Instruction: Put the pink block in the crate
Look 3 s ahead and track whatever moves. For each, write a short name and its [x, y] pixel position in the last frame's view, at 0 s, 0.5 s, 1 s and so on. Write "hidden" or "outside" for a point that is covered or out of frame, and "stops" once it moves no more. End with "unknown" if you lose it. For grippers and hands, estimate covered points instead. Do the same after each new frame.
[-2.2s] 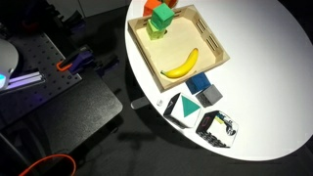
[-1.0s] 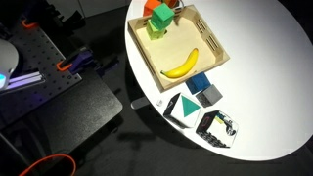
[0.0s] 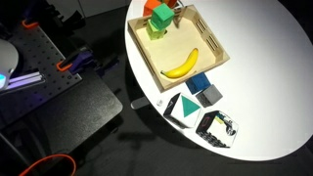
pink block: hidden hidden [182, 10] [177, 38] [175, 54] stops

